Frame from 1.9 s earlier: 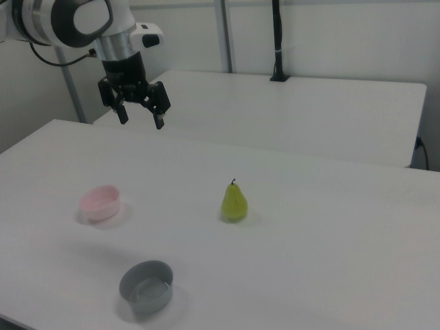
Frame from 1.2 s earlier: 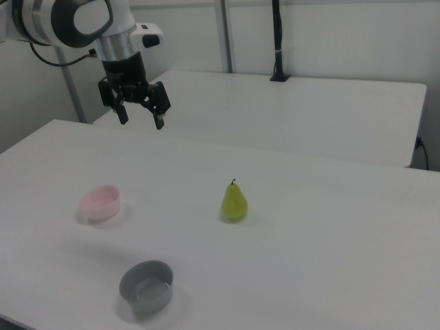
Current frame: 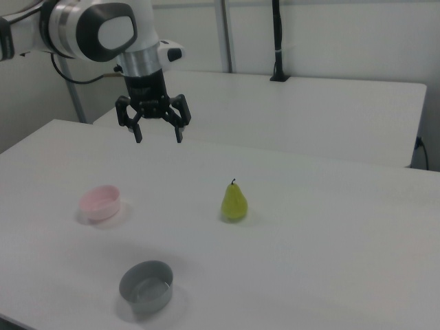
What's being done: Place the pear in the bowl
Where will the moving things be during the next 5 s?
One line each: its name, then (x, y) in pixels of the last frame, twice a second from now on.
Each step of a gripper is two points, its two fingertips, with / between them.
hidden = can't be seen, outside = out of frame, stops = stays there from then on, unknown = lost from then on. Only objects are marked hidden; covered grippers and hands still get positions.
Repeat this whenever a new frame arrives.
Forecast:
green pear: (234, 203) (234, 203) (234, 203) (234, 203) (234, 203) (230, 197) (226, 191) (210, 181) (185, 167) (160, 153) (139, 152)
gripper: (179, 141)/(142, 141) (202, 153)/(166, 153) (223, 172)/(191, 171) (235, 188)/(204, 187) (241, 196)/(212, 195) (242, 200)/(219, 198) (241, 196)/(222, 195) (223, 179)/(202, 178) (195, 164)/(173, 162) (174, 153)/(150, 150) (154, 144)/(133, 140)

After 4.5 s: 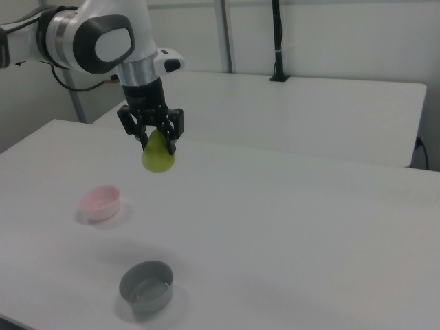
green pear: (158, 152) (138, 152) (118, 153) (106, 161) (101, 177) (95, 192) (94, 196) stops
gripper: (173, 152)/(149, 150) (152, 143)/(131, 139) (131, 146)/(111, 143) (113, 167)/(94, 163) (110, 181)/(93, 178) (106, 191)/(89, 188) (110, 190)/(87, 186) (116, 181)/(90, 176) (126, 159)/(100, 153) (141, 140)/(114, 131) (161, 136)/(129, 129)

